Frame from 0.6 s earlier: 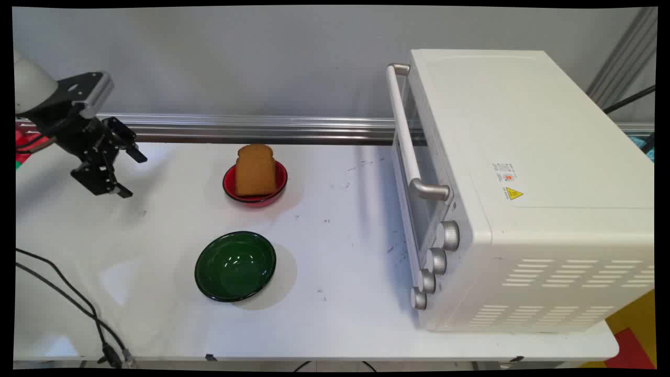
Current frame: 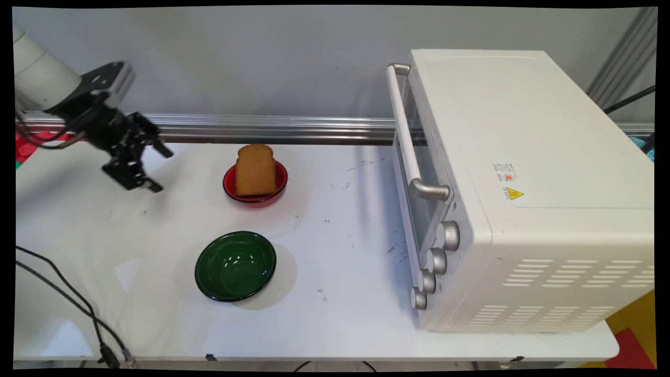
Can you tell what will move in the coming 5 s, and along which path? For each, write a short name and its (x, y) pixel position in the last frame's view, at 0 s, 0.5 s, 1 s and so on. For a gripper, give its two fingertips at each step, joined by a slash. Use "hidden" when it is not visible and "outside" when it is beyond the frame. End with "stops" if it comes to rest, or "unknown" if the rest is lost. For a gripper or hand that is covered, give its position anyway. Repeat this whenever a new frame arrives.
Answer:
white oven door with handle: (416, 164) (416, 164) (416, 164) (416, 164) (416, 164) (416, 164) (416, 164) (415, 164) (413, 164) (404, 166) (386, 169)
black robot gripper: (159, 190)/(171, 155) (230, 159)/(236, 126) (300, 128)/(302, 97) (358, 96)/(355, 67) (382, 83)/(377, 57) (395, 77)/(388, 61) (406, 90)/(397, 74) (416, 104)/(405, 88) (414, 119)/(402, 103) (399, 132)/(389, 116) (370, 142)/(363, 126)

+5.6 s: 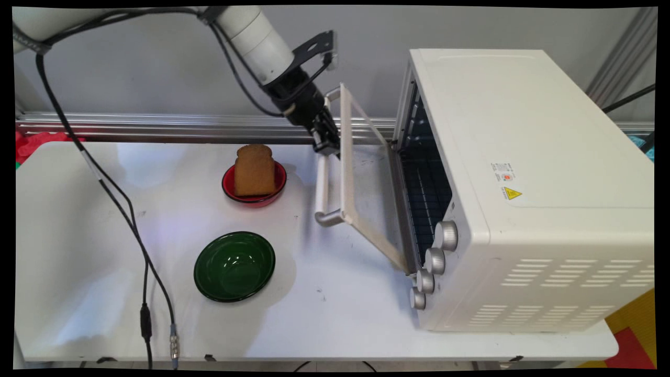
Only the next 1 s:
white oven door with handle: (365, 177) (357, 184) (350, 191)
black robot gripper: (334, 154)/(335, 139) (314, 167)/(319, 152) (307, 181)/(319, 171)

